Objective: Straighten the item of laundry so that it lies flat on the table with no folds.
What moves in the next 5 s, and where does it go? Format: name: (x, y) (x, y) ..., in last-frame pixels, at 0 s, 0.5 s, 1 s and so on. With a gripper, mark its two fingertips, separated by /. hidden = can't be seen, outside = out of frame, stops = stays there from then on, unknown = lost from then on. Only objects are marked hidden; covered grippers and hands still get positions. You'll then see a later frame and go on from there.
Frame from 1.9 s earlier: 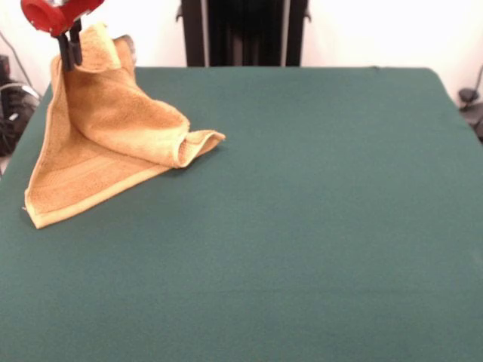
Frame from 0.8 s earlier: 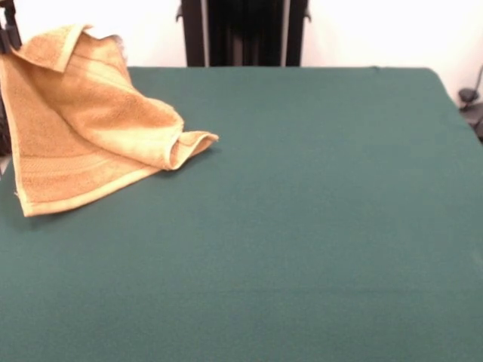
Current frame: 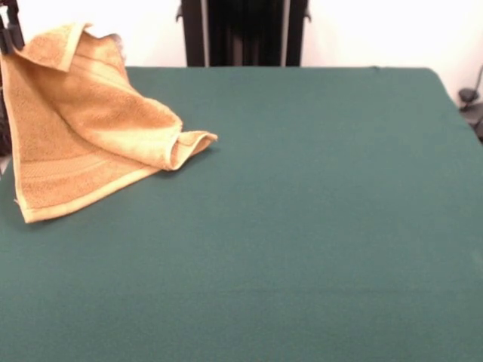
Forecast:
orange towel: (82, 126) (85, 127) (112, 137) (153, 142) (188, 156) (189, 168) (193, 186) (201, 203) (199, 202) (188, 201) (180, 199)
gripper: (20, 49)/(20, 49) (35, 54)/(35, 54) (123, 76)/(123, 76) (233, 94)/(233, 94) (260, 109)/(260, 109) (227, 123)/(227, 123) (260, 179)/(260, 179) (276, 205)/(276, 205) (250, 217)/(250, 217) (185, 201)/(185, 201) (162, 185)/(162, 185)

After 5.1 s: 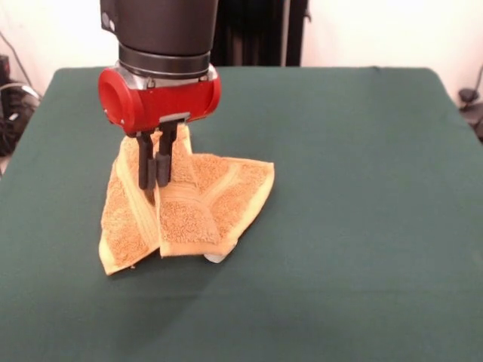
orange towel: (179, 198) (179, 198) (179, 198) (179, 198) (179, 198) (183, 202) (188, 211) (188, 219) stops
gripper: (162, 185)/(162, 185) (165, 184)/(165, 184) (167, 185)/(167, 185) (167, 185)/(167, 185) (167, 185)/(167, 185) (187, 198)/(187, 198) (255, 242)/(255, 242) (246, 251)/(246, 251) (195, 249)/(195, 249) (200, 250)/(200, 250) (217, 252)/(217, 252)

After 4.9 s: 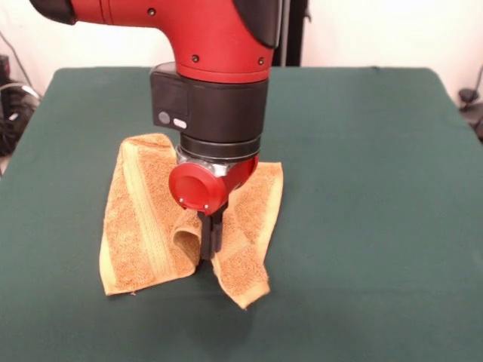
gripper: (216, 252)/(216, 252) (218, 251)/(218, 251) (225, 244)/(225, 244) (234, 242)/(234, 242) (238, 237)/(238, 237) (241, 214)/(241, 214) (211, 202)/(211, 202) (197, 197)/(197, 197) (189, 194)/(189, 194) stops

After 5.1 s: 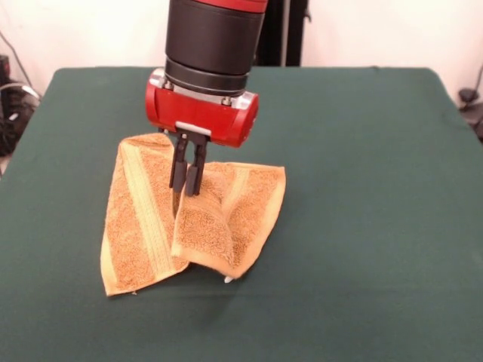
gripper: (188, 194)/(188, 194) (187, 194)/(187, 194) (180, 193)/(180, 193) (171, 193)/(171, 193) (150, 191)/(150, 191) (144, 190)/(144, 190) (159, 191)/(123, 180) (159, 191)/(123, 180) (159, 191)/(123, 180) (149, 178)/(112, 166) (26, 156)/outside

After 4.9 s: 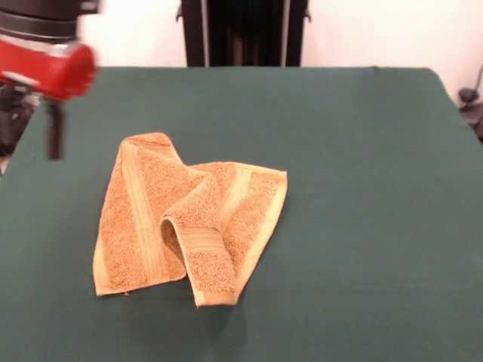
gripper: (48, 158)/(15, 145) outside outside (1, 188)/outside (24, 193)/outside (14, 192)/outside (27, 170)/outside (70, 153)/(37, 146) (104, 144)/(71, 139) (127, 136)/(95, 132) (131, 119)/(99, 115)

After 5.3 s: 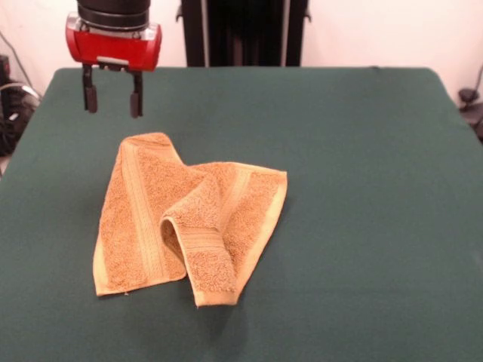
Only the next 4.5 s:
gripper: (136, 117)/(103, 113) (144, 118)/(112, 115) (192, 128)/(161, 126) (223, 137)/(193, 137) (221, 139)/(192, 140) (231, 141)/(202, 141) (238, 144)/(209, 144) (236, 145)/(206, 145) (250, 157)/(222, 158) (270, 177)/(245, 180)

